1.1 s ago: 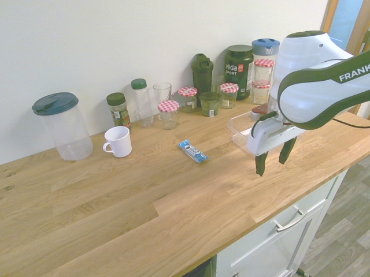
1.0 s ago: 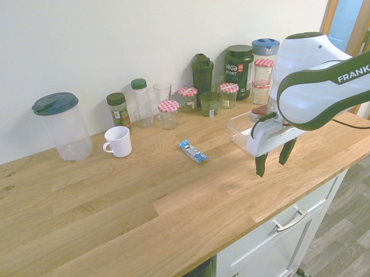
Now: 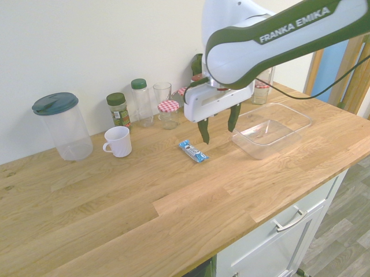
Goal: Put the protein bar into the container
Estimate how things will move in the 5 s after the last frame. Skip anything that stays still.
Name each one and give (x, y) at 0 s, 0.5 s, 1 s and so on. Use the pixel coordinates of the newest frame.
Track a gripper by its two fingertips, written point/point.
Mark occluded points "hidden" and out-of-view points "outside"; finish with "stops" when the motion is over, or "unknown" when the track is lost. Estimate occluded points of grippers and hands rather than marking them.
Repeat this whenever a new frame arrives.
blue and white protein bar: (193, 151) (193, 151) (193, 151) (193, 151) (193, 151) (193, 151) (193, 151) (197, 135) (221, 123) (259, 126) (254, 129)
robot gripper: (208, 144)/(230, 132) (189, 147)/(212, 136) (188, 155)/(210, 144) (188, 160)/(209, 149) (188, 162)/(208, 152) (188, 162)/(204, 153) (191, 158)/(198, 153) (196, 141)/(201, 137) (219, 129)/(225, 125) (257, 131)/(263, 127) (253, 134)/(258, 130)

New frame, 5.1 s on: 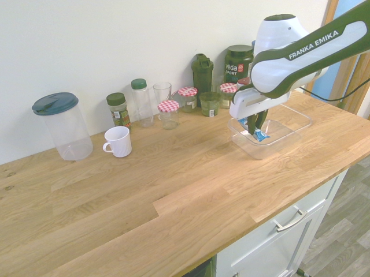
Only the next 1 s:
blue and white protein bar: (253, 129) (247, 125) (245, 130)
robot gripper: (251, 134)/(257, 130) (245, 131)/(251, 127) (244, 136)/(249, 132)

